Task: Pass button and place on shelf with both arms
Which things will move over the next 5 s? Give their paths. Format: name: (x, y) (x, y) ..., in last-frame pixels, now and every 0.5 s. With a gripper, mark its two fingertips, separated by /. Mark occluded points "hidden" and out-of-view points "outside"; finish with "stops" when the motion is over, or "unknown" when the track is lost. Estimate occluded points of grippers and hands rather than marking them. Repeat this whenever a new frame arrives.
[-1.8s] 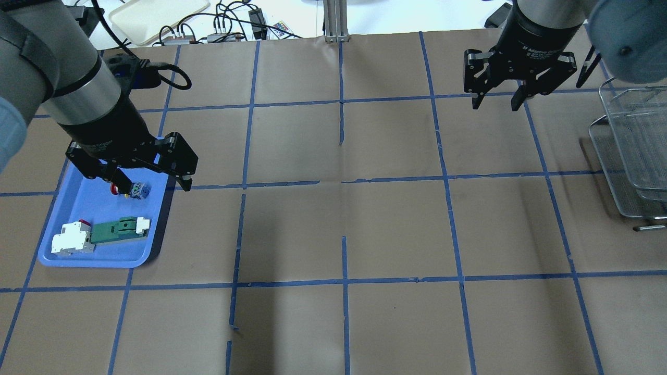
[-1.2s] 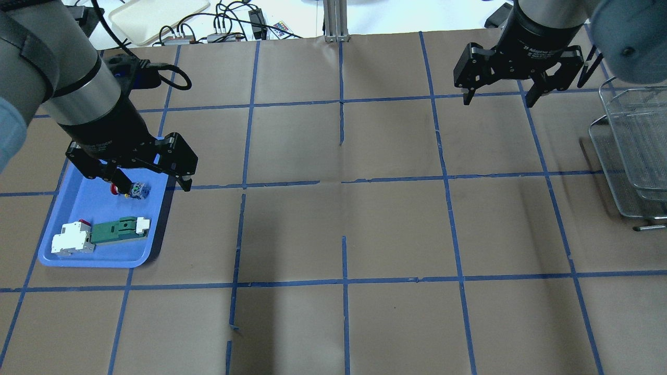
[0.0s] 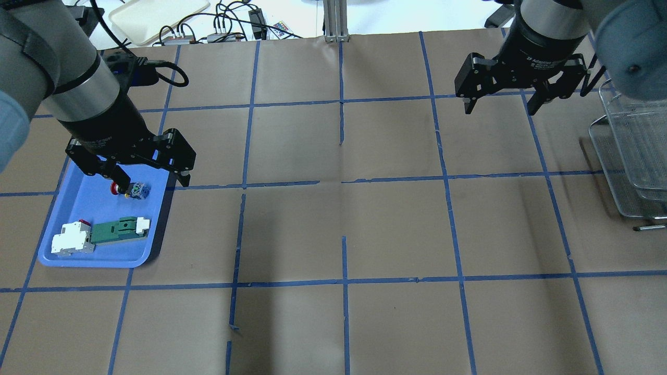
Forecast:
robot's left gripper: (130, 185)/(185, 182) (87, 168)/(139, 152) (43, 182)/(83, 150) (48, 187)/(71, 150) (75, 192)/(90, 157) (92, 197)/(104, 163) (103, 200)/(114, 167) (110, 203)/(121, 171) (115, 205)/(125, 177) (121, 200)/(126, 186) (116, 196)/(120, 181)
robot's right gripper: (470, 109)/(528, 110) (468, 110)/(527, 112) (466, 112)/(524, 112) (462, 115)/(516, 107) (454, 119)/(503, 102) (440, 123)/(480, 101) (433, 129)/(463, 98) (389, 142)/(405, 100) (382, 145)/(387, 100) (387, 150)/(385, 103) (386, 150)/(385, 104)

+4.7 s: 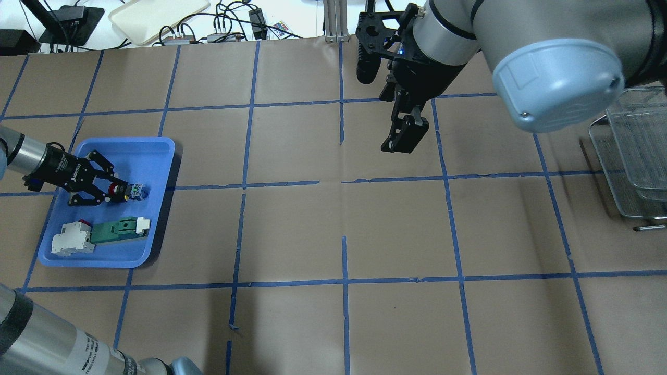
red push button: (126, 192) (119, 182) (130, 154) (178, 128) (253, 116) (312, 121) (329, 122) (346, 123) (353, 121) (353, 114) (352, 113)
robot's left gripper: (120, 200)/(125, 186) (113, 192)/(117, 177) (125, 164)/(128, 149) (174, 140)/(176, 124) (246, 129)/(246, 111) (302, 139)/(300, 121) (333, 145)/(330, 126) (340, 142)/(337, 123) (341, 139)/(337, 120) (342, 133)/(338, 114) (342, 132)/(338, 113)
robot's right gripper: (386, 150)/(385, 103) (386, 151)/(385, 104) (387, 150)/(386, 104) (388, 151)/(387, 104) (387, 153)/(386, 106) (382, 150)/(381, 103) (379, 146)/(382, 99) (377, 147)/(382, 101) (374, 147)/(379, 101) (366, 146)/(371, 100) (360, 142)/(364, 99)

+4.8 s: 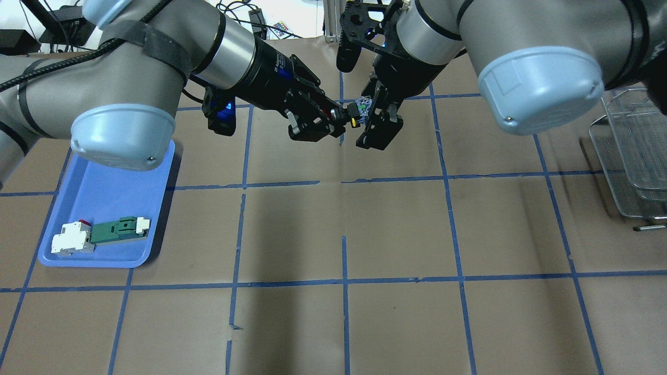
red push button: (352, 113) (352, 113) (352, 113) (352, 113) (352, 114) (398, 104) (493, 84) (600, 98) (655, 117) (656, 121) (657, 124)
robot's left gripper: (342, 132)/(338, 113) (342, 132)/(337, 113) (341, 131)/(337, 111) (342, 129)/(336, 106) (335, 131)/(323, 87) (258, 124)/(259, 76) (166, 149)/(198, 110) (113, 154)/(168, 134) (96, 173)/(157, 165) (106, 183)/(164, 179) (120, 195)/(177, 192)
robot's right gripper: (361, 145)/(367, 100) (357, 137)/(361, 103) (356, 131)/(358, 109) (356, 130)/(357, 108) (357, 130)/(358, 109) (397, 120)/(396, 98) (498, 98)/(498, 77) (617, 106)/(614, 87) outside outside outside

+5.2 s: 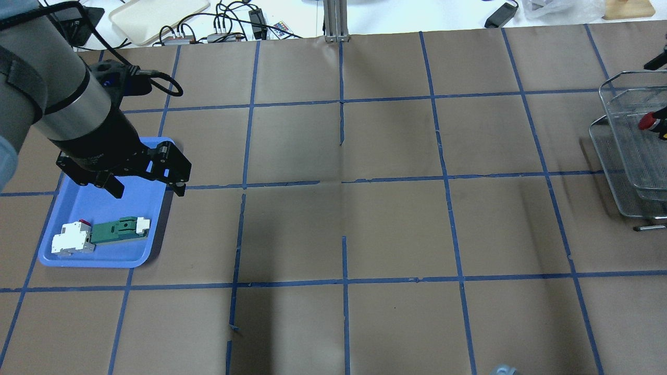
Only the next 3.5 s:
robot's left gripper: (124, 193)/(181, 191) (124, 184)/(181, 183) (124, 180)/(181, 177) (128, 181)/(185, 178) (128, 181)/(184, 178) (127, 173)/(183, 170) stops
robot's right gripper: (661, 113)/(653, 67) (524, 103)/(534, 58) (464, 106)/(497, 70) (476, 116)/(525, 95) (499, 125)/(554, 110) (513, 123)/(575, 113) (490, 100)/(550, 94) (480, 98)/(539, 90)

